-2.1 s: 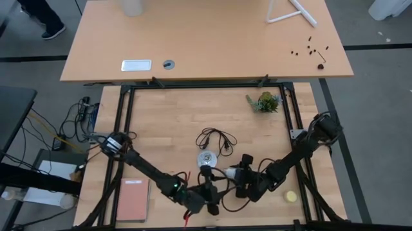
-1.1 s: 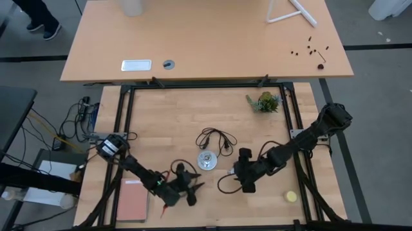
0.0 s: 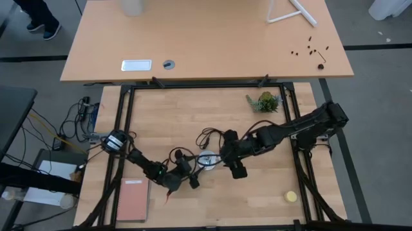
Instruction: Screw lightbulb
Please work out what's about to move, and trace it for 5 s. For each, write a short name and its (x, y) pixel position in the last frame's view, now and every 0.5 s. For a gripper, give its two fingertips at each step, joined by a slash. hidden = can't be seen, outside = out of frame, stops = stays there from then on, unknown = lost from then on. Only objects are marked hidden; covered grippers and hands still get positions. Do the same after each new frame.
robot's left gripper: (200, 155)/(206, 165) (206, 153)/(209, 161) (207, 154)/(209, 160) (206, 148)/(211, 158) (212, 149)/(215, 158) (213, 149)/(216, 155) (217, 151)/(220, 158) stops
robot's right gripper: (224, 166)/(221, 154) (217, 164)/(213, 152) (215, 161)/(211, 150) (215, 159)/(211, 148) (215, 156)/(212, 145) (217, 157)/(214, 146) (217, 159)/(214, 148) (216, 161)/(212, 150) (214, 160)/(210, 149) stops

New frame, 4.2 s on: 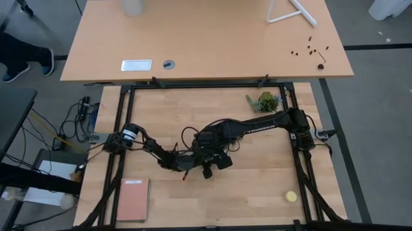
robot's right gripper: (216, 158)/(212, 147) (214, 159)/(210, 148) (212, 157)/(210, 146) (208, 152)/(213, 143) (208, 156)/(213, 145) (207, 160)/(212, 144) (207, 158)/(210, 140) (218, 162)/(211, 144) (224, 159)/(214, 143) (222, 160)/(210, 146) (220, 159)/(209, 147)

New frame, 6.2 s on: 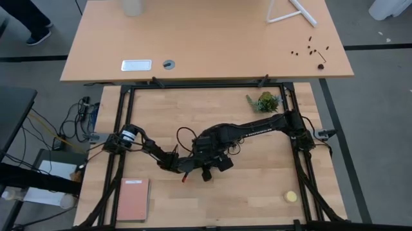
robot's right gripper: (217, 158)/(212, 148) (211, 161)/(212, 149) (211, 158)/(216, 148) (210, 162)/(213, 148) (213, 163)/(208, 147) (221, 164)/(210, 150) (221, 162)/(209, 150) (220, 161)/(209, 150) (217, 161)/(209, 153) (214, 162)/(210, 152) (209, 160)/(212, 149)

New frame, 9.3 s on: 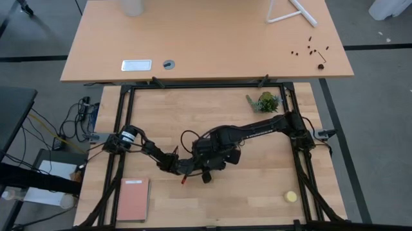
robot's right gripper: (222, 158)/(208, 153) (220, 158)/(211, 151) (213, 161)/(213, 150) (213, 164)/(214, 151) (220, 163)/(207, 151) (219, 160)/(209, 155) (215, 163)/(211, 151) (211, 164)/(214, 151) (220, 162)/(207, 152) (219, 160)/(209, 154) (213, 164)/(211, 151)

